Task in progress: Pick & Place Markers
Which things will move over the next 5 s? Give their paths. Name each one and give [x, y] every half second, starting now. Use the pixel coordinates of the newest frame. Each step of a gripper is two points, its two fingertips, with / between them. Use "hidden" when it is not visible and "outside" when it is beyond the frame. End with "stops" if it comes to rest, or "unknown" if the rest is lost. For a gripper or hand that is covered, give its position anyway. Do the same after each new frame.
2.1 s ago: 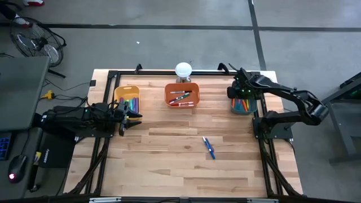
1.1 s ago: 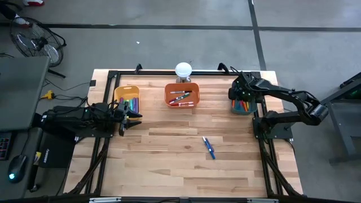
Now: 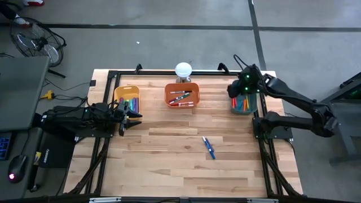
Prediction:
white marker with blue cap: [209, 148] [209, 148] [209, 148] [209, 148] [209, 148] [208, 148] [203, 150] [198, 152] [196, 153] [197, 153] [200, 152]
robot's right gripper: [227, 90]/[231, 89] [218, 115]/[220, 113] [221, 141]/[222, 138] [210, 153]/[213, 150] [205, 147]/[208, 144] [205, 147]/[208, 144] [204, 146]/[207, 143] [205, 145]/[208, 143] [209, 141]/[212, 138] stops

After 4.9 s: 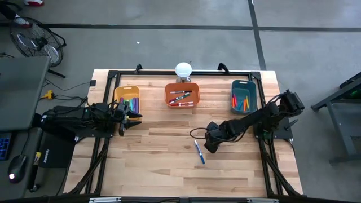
white marker with blue cap: [200, 152] [203, 151] [206, 149] [208, 148] [212, 146] [216, 144] [219, 141] [223, 137] [227, 134] [230, 130] [233, 126]
robot's right gripper: [211, 141]/[214, 137] [212, 141]/[215, 138] [213, 141]/[214, 140] [213, 141]/[214, 140] [219, 130]/[220, 129] [233, 108]/[234, 107] [239, 98]/[240, 98] [240, 98]/[241, 98] [240, 100]/[240, 100] [236, 100]/[240, 100] [232, 95]/[236, 94]

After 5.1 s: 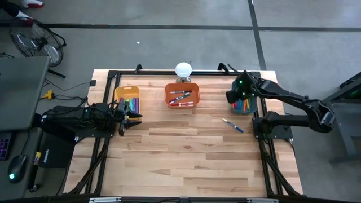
white marker with blue cap: [233, 125] [235, 121] hidden hidden hidden [236, 119] [236, 119] [236, 118] [237, 118] [237, 120] [237, 123]
robot's right gripper: [230, 96]/[234, 95] [227, 116]/[230, 113] [232, 124]/[235, 121] [236, 124]/[239, 120] [236, 121]/[239, 118] [233, 121]/[237, 117] [234, 120]/[237, 117] [234, 119]/[236, 115] [234, 121]/[236, 118] [234, 120]/[235, 117] [234, 121]/[234, 121]

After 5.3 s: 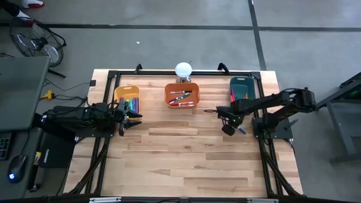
white marker with blue cap: [236, 125] [234, 127] [234, 127] [234, 127] [233, 127] [233, 127] [232, 126] [231, 124] [222, 116] [202, 99] [184, 92]
robot's right gripper: [233, 125]/[234, 125] [232, 121]/[232, 121] [232, 123]/[232, 123] [230, 126]/[232, 123] [231, 131]/[234, 127] [231, 130]/[233, 127] [233, 128]/[233, 128] [232, 125]/[233, 125] [221, 117]/[221, 117] [202, 101]/[202, 100] [183, 92]/[183, 91]

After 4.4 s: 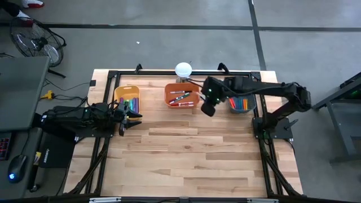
white marker with blue cap: [206, 100] [185, 91] [182, 94] [182, 96] [182, 98] stops
robot's right gripper: [206, 103]/[206, 103] [186, 93]/[186, 93] [183, 94]/[183, 94] [183, 97]/[183, 97] [184, 99]/[184, 99] [183, 100]/[183, 98] [186, 97]/[186, 97] [189, 106]/[189, 106] [199, 120]/[199, 120] [213, 120]/[213, 120] [222, 117]/[222, 117]

